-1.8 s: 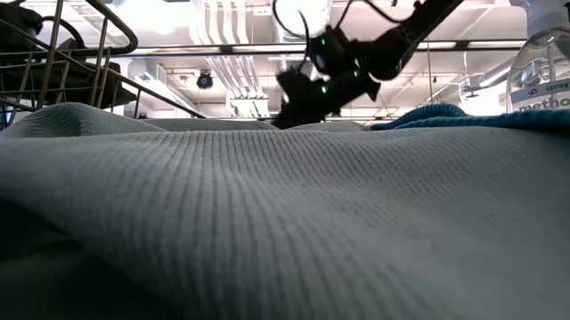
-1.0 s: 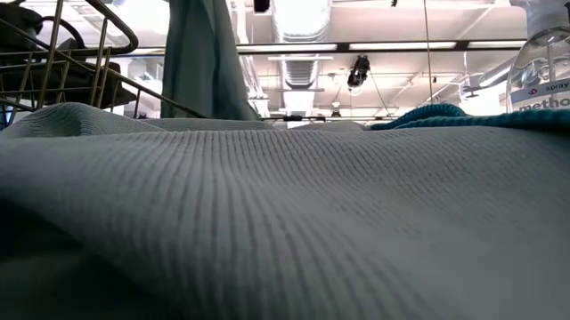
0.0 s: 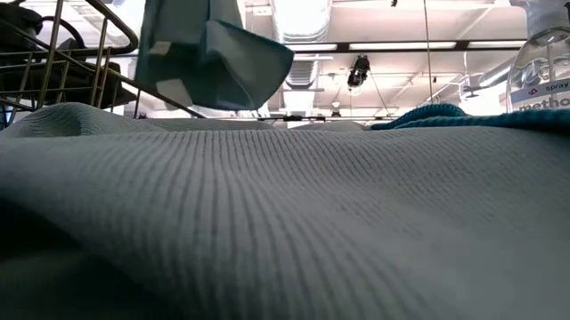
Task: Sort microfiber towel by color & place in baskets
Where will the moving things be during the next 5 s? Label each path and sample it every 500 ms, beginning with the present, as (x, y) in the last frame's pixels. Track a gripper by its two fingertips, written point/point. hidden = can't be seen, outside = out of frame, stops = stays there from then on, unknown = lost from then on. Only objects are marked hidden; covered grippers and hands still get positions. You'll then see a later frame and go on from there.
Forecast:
gray towel with teal trim: (205, 37) (146, 51) (95, 57) (115, 76) (118, 81) (94, 111) (76, 133) stops
black robot gripper: outside outside outside (102, 2)/(107, 5) (100, 4)/(105, 1) (136, 12)/(144, 0) (182, 41)/(193, 27) (229, 103)/(241, 95) (276, 164)/(289, 163) (274, 164)/(287, 162) (263, 169)/(276, 169)

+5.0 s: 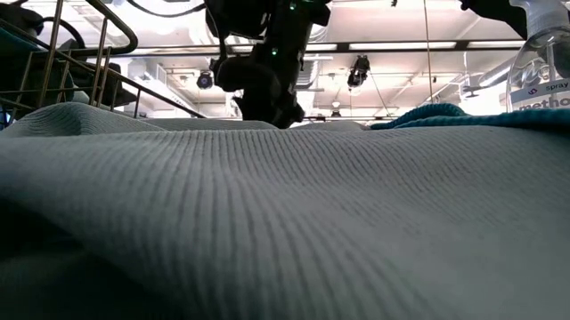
gray towel with teal trim: hidden hidden hidden hidden hidden hidden hidden hidden (169, 51) (156, 71) (143, 91)
black robot gripper: (263, 169)/(276, 169) (261, 186)/(275, 188) (264, 192)/(277, 194) (269, 196)/(281, 197) (280, 202)/(285, 203) (280, 201)/(283, 202) (269, 163)/(274, 165) outside outside outside outside

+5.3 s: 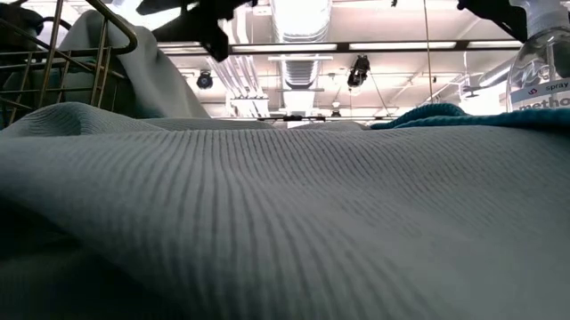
gray towel with teal trim: (135, 103) (139, 107) (149, 119) (151, 121) (153, 123) (155, 127) (156, 129) (156, 129) (154, 127) stops
green microfiber towel: hidden hidden hidden hidden hidden hidden hidden hidden (233, 91) (202, 50) (160, 24)
black robot gripper: (150, 36)/(136, 11) (164, 32)/(150, 2) (260, 92)/(252, 70) (302, 152)/(307, 152) (309, 186)/(318, 192) (313, 201)/(320, 205) (309, 190)/(314, 193) (298, 164)/(303, 165) (222, 47)/(226, 50) outside outside

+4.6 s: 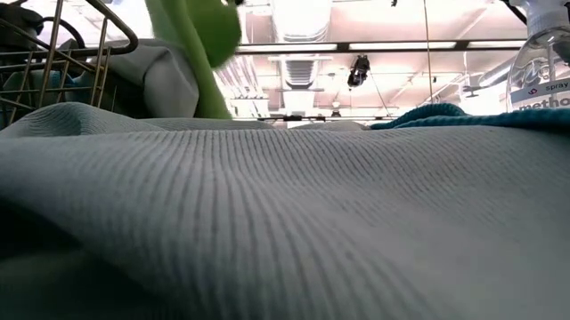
green microfiber towel: (194, 40) (151, 20) hidden hidden hidden hidden hidden (12, 101) stops
black robot gripper: outside outside outside outside outside outside outside outside (292, 52)/(314, 63) (300, 72)/(333, 112) (291, 111)/(328, 159)

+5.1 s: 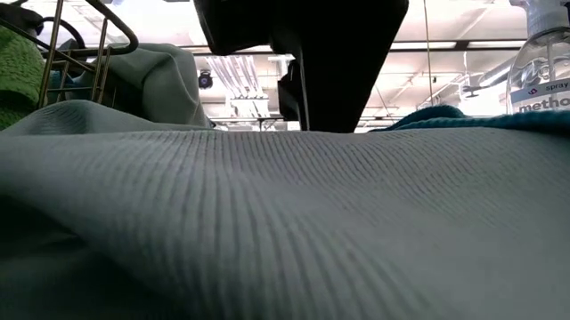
gray towel with teal trim: (289, 216) (287, 211) (266, 139) (227, 34) (150, 28) (125, 54) (120, 66) (115, 69) (114, 71) stops
black robot gripper: (289, 119)/(326, 169) (276, 98)/(301, 135) outside outside outside outside (76, 13)/(80, 9) (68, 32)/(62, 13) outside outside outside

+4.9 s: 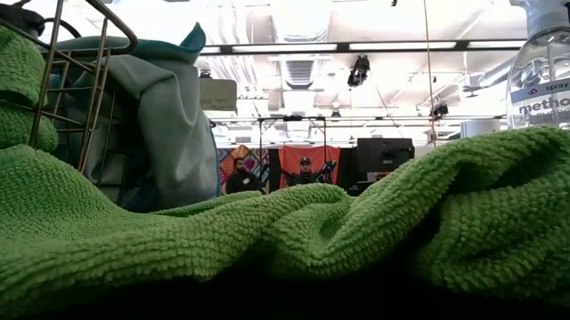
green microfiber towel: (294, 227) (294, 227) (294, 227) (294, 227) (294, 227) (294, 227) (294, 227) (295, 226) (297, 224) (250, 191) (213, 120)
black robot gripper: outside outside (372, 25)/(387, 83) (363, 82)/(379, 145) (324, 185)/(331, 197) (318, 197)/(324, 213) (323, 211)/(330, 226) (325, 219)/(332, 231) (323, 219)/(329, 226) (249, 109)/(255, 113) outside

